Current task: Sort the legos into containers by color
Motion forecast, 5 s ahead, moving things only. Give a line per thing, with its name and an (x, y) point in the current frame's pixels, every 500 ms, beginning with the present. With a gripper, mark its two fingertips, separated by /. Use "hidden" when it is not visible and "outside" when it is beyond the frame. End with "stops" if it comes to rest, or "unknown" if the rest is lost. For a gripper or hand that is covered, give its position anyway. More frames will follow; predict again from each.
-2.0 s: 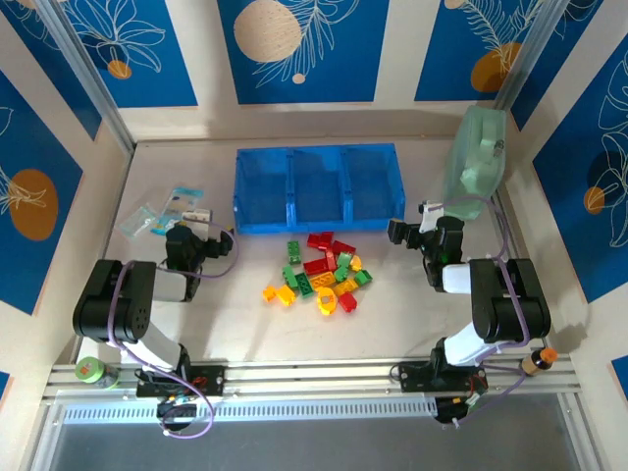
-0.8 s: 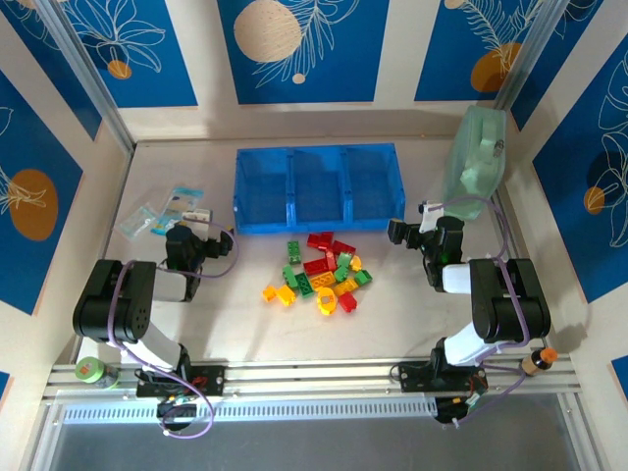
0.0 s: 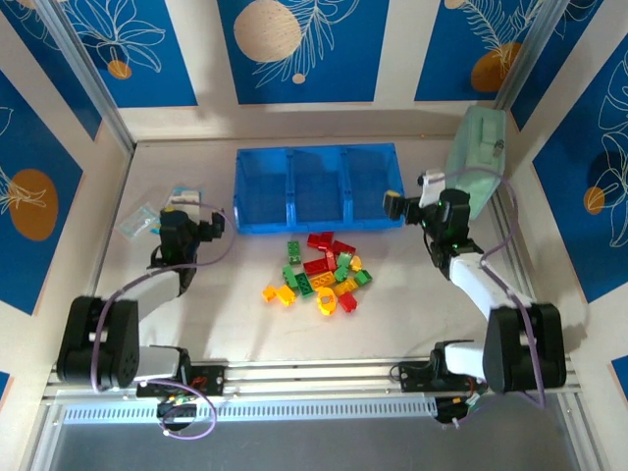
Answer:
small yellow brick: (269, 292) (269, 292) (269, 292) hidden hidden hidden hidden hidden hidden (255, 218) (255, 218)
robot's left gripper: (179, 210)/(215, 210) (200, 207)/(234, 205) (252, 260)/(276, 263) (253, 283)/(270, 284) (257, 295)/(272, 297) (261, 296)/(274, 297) (263, 294)/(271, 296) (280, 246)/(288, 247) (261, 210)/(268, 209) (250, 203)/(272, 202) (238, 233)/(262, 234)
robot's right gripper: (392, 195)/(425, 191) (395, 210)/(425, 221) (383, 223)/(411, 229) (379, 233)/(406, 238) (378, 241)/(404, 246) (379, 245)/(405, 250) (379, 247)/(405, 252) (376, 249)/(401, 253) (366, 256)/(391, 258) (364, 266)/(388, 266) (345, 266)/(366, 264)

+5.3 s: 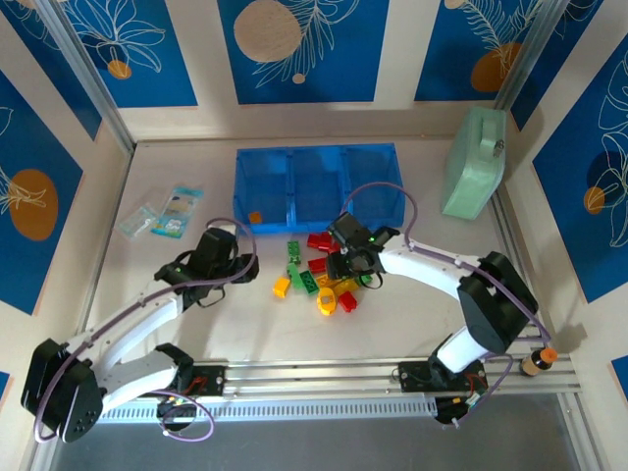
robot's left gripper: (229, 264)/(252, 263) (228, 271)/(251, 269) (235, 270)/(257, 270) (239, 271)/(262, 272) (245, 280)/(267, 282) (252, 280)/(273, 282) (279, 268)/(296, 269) (288, 267)/(299, 267) (286, 270)/(296, 271) (293, 259)/(300, 259) (346, 193)/(353, 195)
robot's right gripper: (336, 269)/(356, 265) (343, 272)/(355, 268) (337, 244)/(347, 241) (323, 190)/(333, 188) (308, 182)/(328, 179) (311, 208)/(329, 203) (338, 232)/(354, 230) (356, 237)/(371, 237) (364, 235)/(378, 236) (372, 240)/(384, 241) (395, 249)/(408, 252)

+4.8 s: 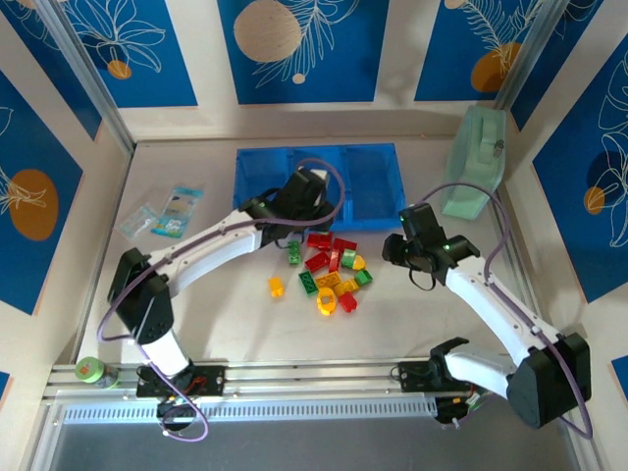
narrow green brick: hidden (361, 199) (360, 190) (358, 172) stops
robot's left gripper: (321, 214)/(329, 215) (363, 185)/(371, 187) (361, 177)/(372, 178) (348, 179)/(370, 183) (304, 212)/(326, 219) (263, 264)/(285, 267) (254, 268)/(276, 270) (250, 264)/(274, 266) (241, 261)/(265, 263) (226, 270)/(250, 272) (223, 273)/(247, 275)
robot's right gripper: (391, 249)/(404, 252) (400, 251)/(414, 254) (395, 252)/(408, 255) (390, 252)/(405, 256) (364, 260)/(385, 261) (361, 272)/(380, 271) (360, 281)/(377, 280) (359, 267)/(378, 267) (363, 160)/(379, 163) (355, 158)/(369, 159) (353, 166)/(367, 167)

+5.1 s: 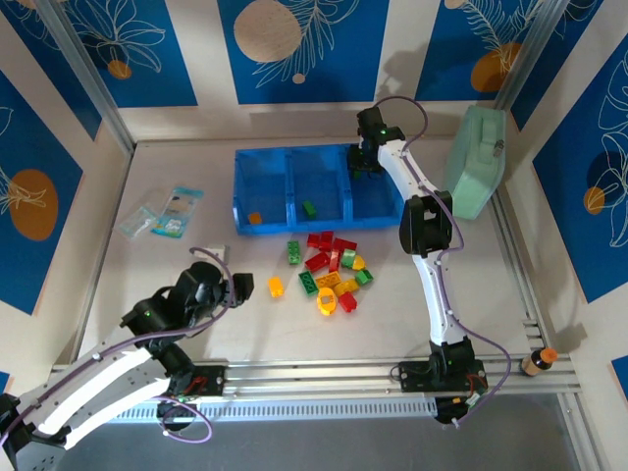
narrow green brick: (358, 169) (361, 176) hidden hidden hidden (323, 199) stops
narrow red brick: (335, 261) (335, 261) (335, 261) (335, 261) (335, 261) (335, 261) (335, 261) hidden hidden (361, 198) (358, 198)
robot's left gripper: (223, 273)/(247, 275) (220, 274)/(244, 276) (220, 275)/(245, 277) (221, 276)/(246, 278) (239, 279)/(264, 281) (248, 280)/(272, 282) (242, 282)/(265, 282) (241, 283)/(264, 284) (253, 283)/(275, 286) (288, 283)/(308, 285) (299, 280)/(315, 279)
robot's right gripper: (353, 166)/(366, 167) (357, 168)/(363, 168) (338, 162)/(345, 161) (316, 188)/(327, 186) (313, 204)/(333, 199) (325, 261)/(342, 259) (329, 264)/(342, 263) (338, 247)/(345, 247) (376, 187)/(382, 188) (363, 183)/(385, 186) (368, 204)/(389, 207)

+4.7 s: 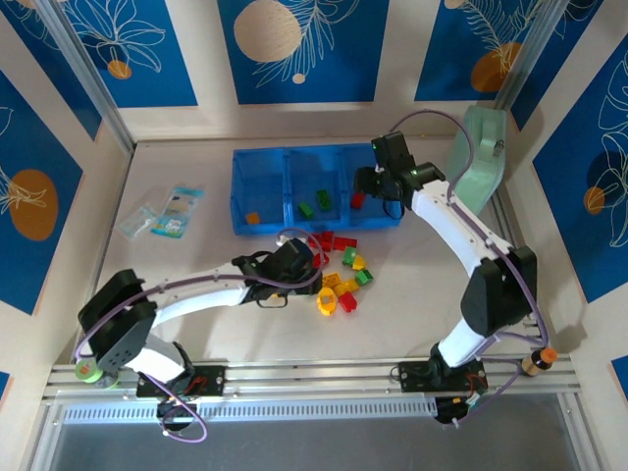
long dark green brick: (308, 283) (308, 283) (305, 285) (301, 281) hidden (314, 209) (315, 215) stops
square green brick: (363, 278) (363, 278) (363, 278) (363, 278) (363, 278) (363, 278) (363, 278) (363, 278) hidden hidden (324, 190)
robot's left gripper: (297, 280)/(316, 281) (298, 280)/(314, 278) (299, 279)/(310, 278) (298, 262)/(308, 262) (306, 203)/(315, 203) (295, 186)/(318, 186) (255, 241)/(279, 242) (242, 271)/(265, 270) (241, 271)/(264, 270) (229, 262)/(253, 261) (232, 275)/(256, 274)
robot's right gripper: (363, 183)/(385, 186) (371, 213)/(392, 215) (375, 217)/(396, 220) (382, 225)/(402, 229) (383, 246)/(402, 251) (375, 262)/(396, 265) (362, 275)/(384, 275) (356, 279)/(376, 277) (361, 277)/(370, 276) (351, 233)/(361, 232) (320, 188)/(332, 187)

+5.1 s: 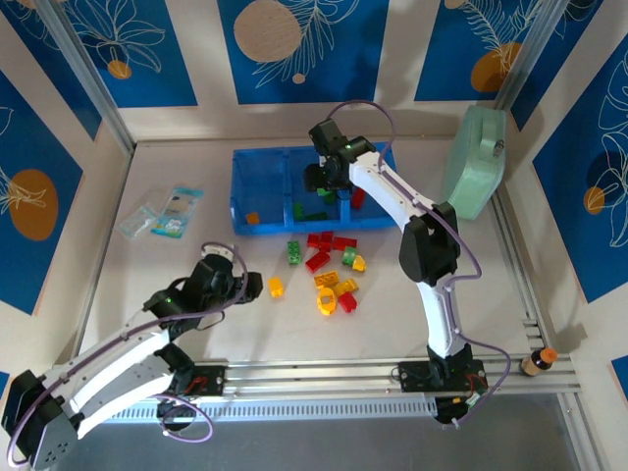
yellow brick: (276, 287) (276, 287) hidden hidden (259, 198) (276, 195) stops
square green brick: (324, 190) (312, 206) stops
rounded yellow piece: (327, 301) (327, 301) (327, 301) (327, 301) (327, 301) (326, 301) (323, 301) (317, 292) (305, 249) (292, 206) (285, 181)
robot's left gripper: (233, 279)/(257, 278) (251, 287)/(275, 287) (268, 285)/(284, 284) (261, 249)/(270, 248) (247, 193)/(269, 190) (230, 198)/(255, 194) (213, 256)/(238, 252) (211, 270)/(235, 265) (225, 278)/(248, 275) (226, 282)/(249, 279) (227, 285)/(250, 283)
robot's right gripper: (313, 186)/(336, 183) (323, 200)/(349, 197) (350, 244)/(375, 244) (355, 244)/(379, 246) (338, 269)/(362, 266) (328, 299)/(351, 293) (314, 302)/(334, 295) (312, 289)/(324, 284) (363, 206)/(376, 207) (335, 193)/(348, 193) (263, 179)/(275, 177)

